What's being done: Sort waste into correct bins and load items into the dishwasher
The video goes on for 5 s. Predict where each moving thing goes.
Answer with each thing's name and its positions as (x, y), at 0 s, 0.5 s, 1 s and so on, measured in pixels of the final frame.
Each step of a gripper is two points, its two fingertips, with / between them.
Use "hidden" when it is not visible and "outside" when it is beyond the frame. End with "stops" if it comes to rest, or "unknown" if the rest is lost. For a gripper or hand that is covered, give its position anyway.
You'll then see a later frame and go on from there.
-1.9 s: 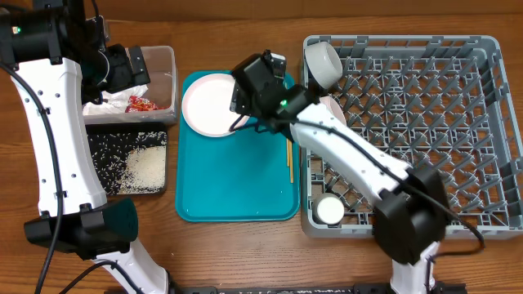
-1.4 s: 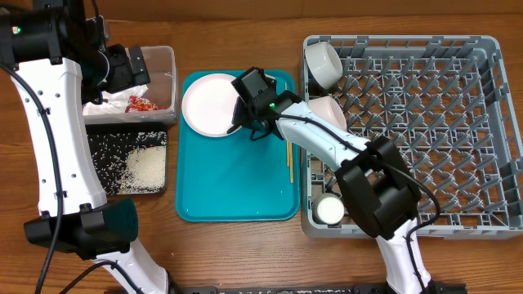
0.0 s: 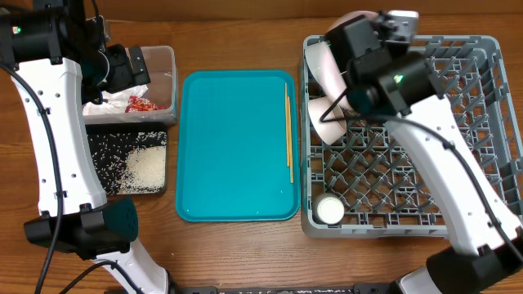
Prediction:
pink plate: (358, 62) (394, 65) (391, 63) (383, 70) (374, 78) stops
wooden chopstick: (287, 124) (287, 124) (287, 124) (287, 124) (287, 124) (287, 124) (287, 124) (287, 124) (283, 126) (279, 131) (272, 102)
robot's right gripper: (409, 69)/(409, 69) (426, 77)/(426, 77) (422, 75)/(422, 75) (409, 84)/(411, 85) (375, 90)/(418, 95) (325, 65)/(357, 68) (263, 120)/(288, 116) (267, 133)/(290, 129) (263, 140)/(285, 137) (278, 137)/(279, 137) (273, 114)/(274, 114)

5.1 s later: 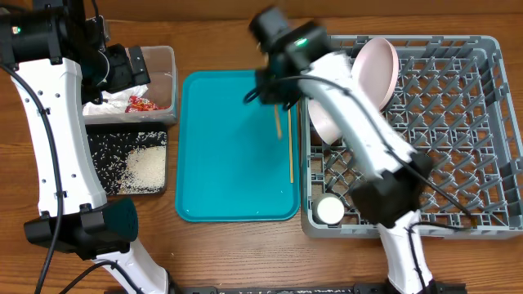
wooden chopstick: (270, 86) (343, 57) (373, 123) (360, 146) stops
wooden chopstick: (290, 140) (290, 140) (290, 140) (290, 140) (290, 140) (290, 140) (290, 140) (290, 140) (288, 140) (279, 151) (279, 128)
robot's right gripper: (278, 95)/(278, 95) (345, 74)/(345, 74) (371, 134)/(371, 134) (367, 148)/(380, 148) (310, 102)/(334, 101) (263, 132)/(283, 130) (279, 134)/(297, 133) (277, 130)/(295, 129) (274, 134)/(292, 133) (276, 143)/(276, 143) (267, 121)/(267, 121)

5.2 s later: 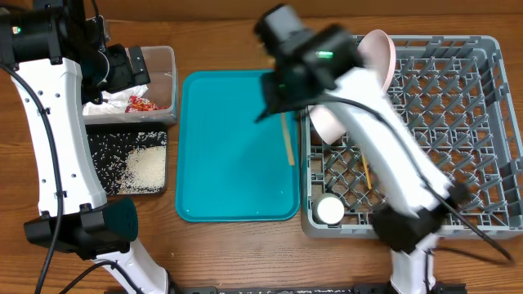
wooden chopstick: (281, 109) (343, 113) (370, 153) (355, 180) stops
robot's right gripper: (286, 101)/(286, 101) (349, 105)/(349, 105) (373, 144)/(373, 144) (365, 152)/(386, 152) (353, 128)/(385, 127) (359, 143)/(415, 136) (440, 85)/(503, 97) (409, 132)/(460, 133) (379, 161)/(422, 157) (373, 166)/(415, 160) (371, 168)/(411, 162)

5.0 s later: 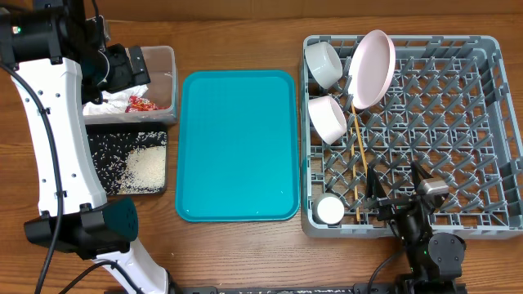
robot's left gripper: (102, 96)/(147, 80) (102, 96)/(147, 80) (99, 98)/(145, 81) (110, 179)/(161, 164) (98, 238)/(153, 223) (124, 146)/(178, 156) (140, 161)/(189, 169) (146, 169)/(191, 176) stops

